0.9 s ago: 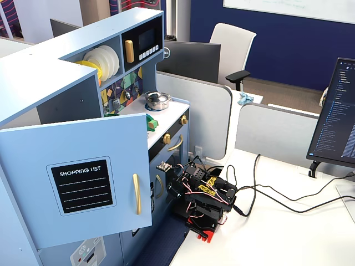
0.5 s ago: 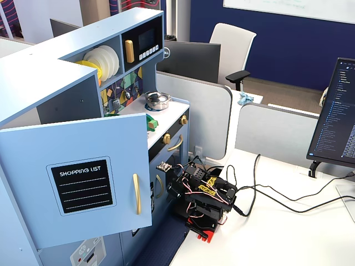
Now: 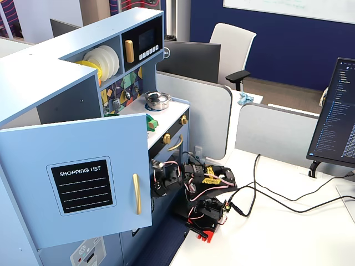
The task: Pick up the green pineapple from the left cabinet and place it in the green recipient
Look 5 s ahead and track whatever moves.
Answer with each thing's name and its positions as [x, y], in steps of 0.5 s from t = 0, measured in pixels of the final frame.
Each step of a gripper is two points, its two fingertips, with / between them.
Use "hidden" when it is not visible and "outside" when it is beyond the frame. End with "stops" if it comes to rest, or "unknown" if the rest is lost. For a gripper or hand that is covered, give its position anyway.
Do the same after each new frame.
green toy pineapple: hidden hidden hidden hidden hidden hidden hidden hidden [143, 120] [133, 112] [122, 109]
black robot gripper: [139, 197]/[140, 193] [124, 193]/[125, 186] [113, 194]/[113, 179] [103, 194]/[103, 176] [98, 191]/[99, 174] [95, 189]/[96, 175] [92, 187]/[94, 176] [109, 162]/[112, 153] [131, 131]/[137, 124] [125, 116]/[133, 110] [113, 112]/[123, 107]

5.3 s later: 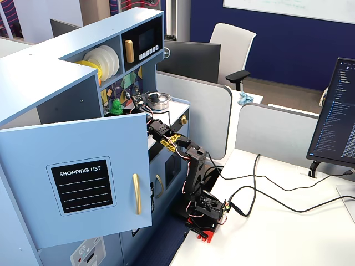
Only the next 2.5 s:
black robot gripper: [108, 116]/[118, 111] [105, 122]/[121, 115] [117, 114]/[131, 108] [135, 145]/[145, 141] [152, 177]/[158, 173] [166, 202]/[169, 199]

